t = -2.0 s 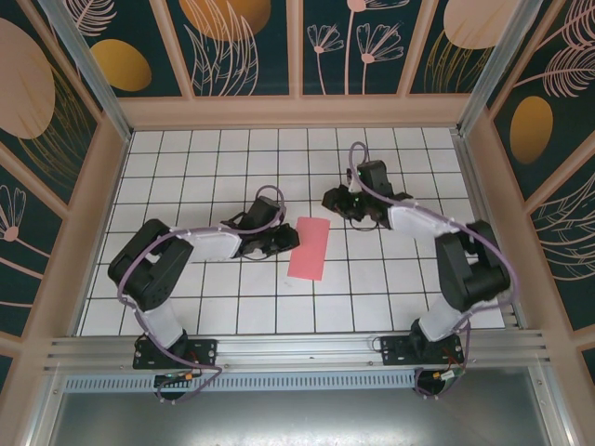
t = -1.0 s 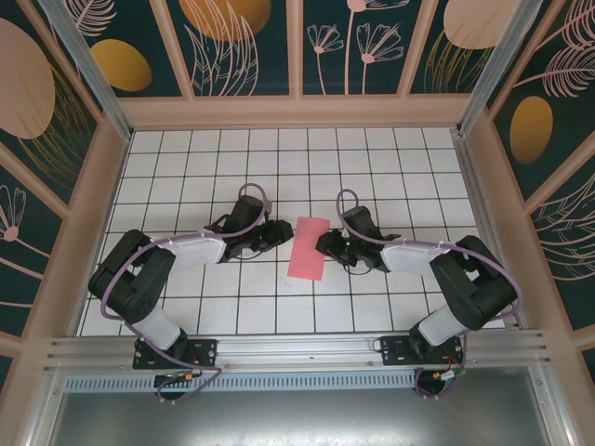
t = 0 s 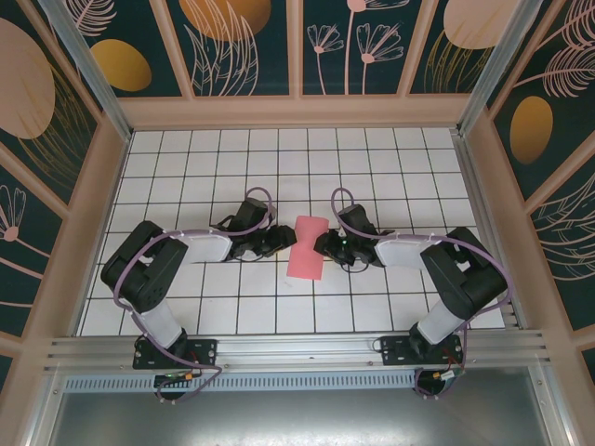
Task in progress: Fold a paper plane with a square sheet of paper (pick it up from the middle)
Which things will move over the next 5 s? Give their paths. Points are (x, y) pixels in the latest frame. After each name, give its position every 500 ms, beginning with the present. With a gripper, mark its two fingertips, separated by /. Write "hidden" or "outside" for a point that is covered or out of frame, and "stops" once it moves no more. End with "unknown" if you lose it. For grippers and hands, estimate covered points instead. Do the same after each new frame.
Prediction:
robot's left gripper: (285, 246)/(295, 240) (289, 246)/(299, 240) (290, 246)/(299, 241) (292, 246)/(299, 242) (294, 244)/(301, 241) (294, 248)/(301, 243) (294, 250)/(300, 246) (294, 251)/(300, 246) (296, 250)/(301, 246) (299, 247)/(301, 245) (302, 245)/(305, 243)
robot's right gripper: (317, 248)/(325, 253) (318, 248)/(325, 252) (318, 249)/(325, 252) (318, 249)/(325, 253) (318, 249)/(325, 253) (317, 248)/(324, 252) (316, 248)/(324, 252) (316, 247)/(324, 252) (316, 247)/(324, 252) (317, 237)/(327, 239) (302, 258)/(315, 251)

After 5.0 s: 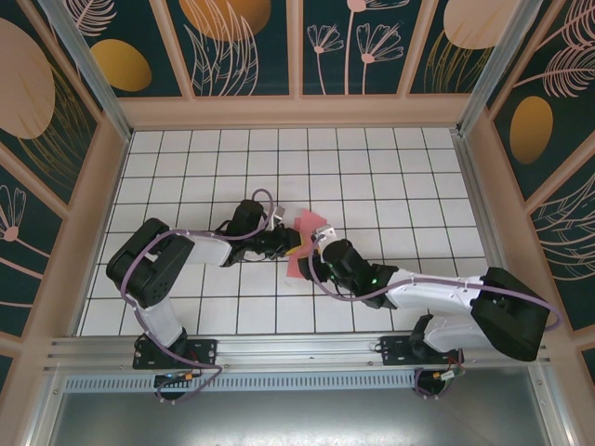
robot's left gripper: (302, 245)/(305, 243) (305, 243)/(308, 240) (304, 244)/(308, 240) (304, 243)/(307, 240) (299, 245)/(305, 240) (265, 231)/(273, 225) (274, 249)/(278, 247) (285, 259)/(288, 258) (289, 260)/(290, 260) stops
robot's right gripper: (302, 258)/(315, 252) (311, 249)/(325, 243) (298, 263)/(315, 253) (290, 271)/(306, 260) (301, 264)/(301, 264) (294, 253)/(294, 253) (296, 255)/(296, 255) (302, 261)/(302, 260) (303, 260)/(303, 260) (308, 259)/(308, 259) (315, 254)/(315, 254)

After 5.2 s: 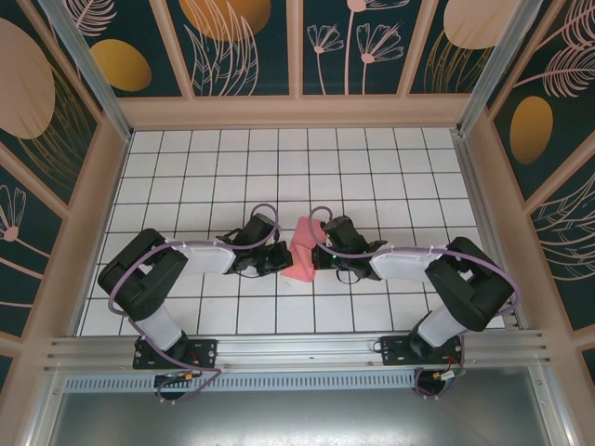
robot's left gripper: (291, 263)/(291, 263) (291, 263)/(291, 263) (291, 263)/(291, 263) (291, 263)/(291, 263) (291, 263)/(292, 263) (291, 263)/(292, 263) (291, 263)/(292, 263) (291, 263)/(292, 263) (295, 244)/(295, 244) (304, 241)/(304, 240) (306, 247)/(306, 247)

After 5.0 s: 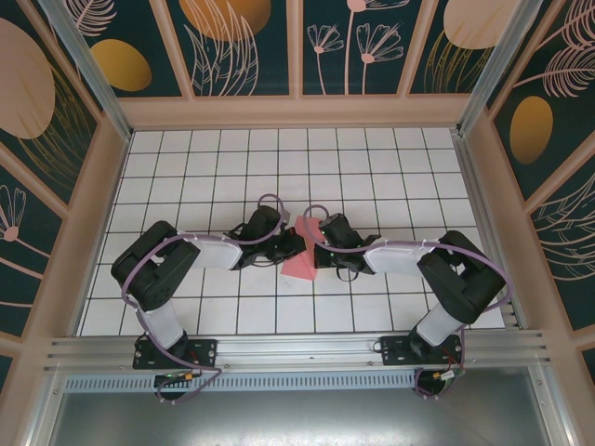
robot's right gripper: (319, 255)/(319, 255) (318, 254)/(319, 254) (312, 240)/(315, 241) (304, 261)/(304, 261) (303, 263)/(303, 263) (306, 267)/(306, 267) (306, 265)/(306, 265) (307, 269)/(307, 269) (310, 272)/(310, 272) (317, 279)/(317, 279) (304, 263)/(304, 263)

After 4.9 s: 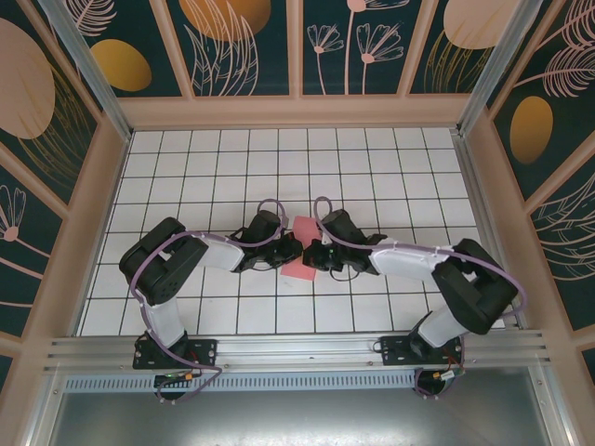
robot's left gripper: (304, 253)/(304, 252) (304, 253)/(304, 253) (304, 253)/(304, 253) (304, 253)/(304, 253) (304, 253)/(304, 253) (304, 253)/(304, 253) (304, 253)/(304, 253) (305, 251)/(306, 250) (303, 250)/(304, 250) (292, 240)/(293, 240) (286, 229)/(288, 229)
robot's right gripper: (304, 261)/(304, 261) (312, 274)/(312, 275) (316, 275)/(317, 275) (307, 273)/(308, 273) (316, 283)/(316, 283) (303, 262)/(303, 262) (307, 271)/(307, 271) stops

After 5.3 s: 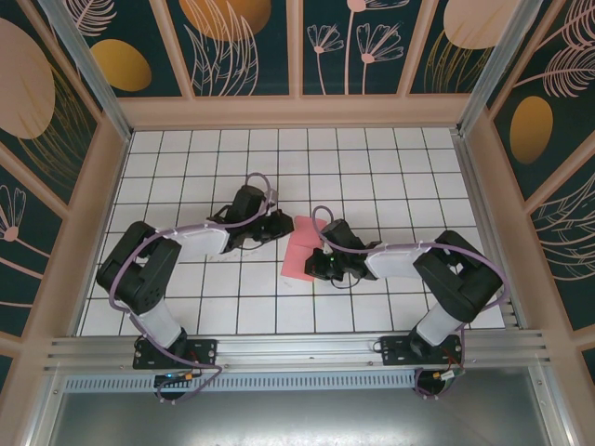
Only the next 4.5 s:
robot's left gripper: (293, 227)/(294, 227) (302, 245)/(303, 245) (300, 246)/(300, 246) (300, 246)/(300, 246) (300, 246)/(300, 246) (300, 246)/(300, 246) (300, 246)/(300, 246) (300, 246)/(301, 246) (302, 236)/(304, 235) (298, 248)/(299, 248)
robot's right gripper: (307, 271)/(307, 271) (306, 271)/(306, 271) (304, 267)/(304, 267) (302, 266)/(302, 266) (302, 264)/(302, 264) (306, 270)/(306, 271) (318, 284)/(318, 284) (307, 270)/(307, 270) stops

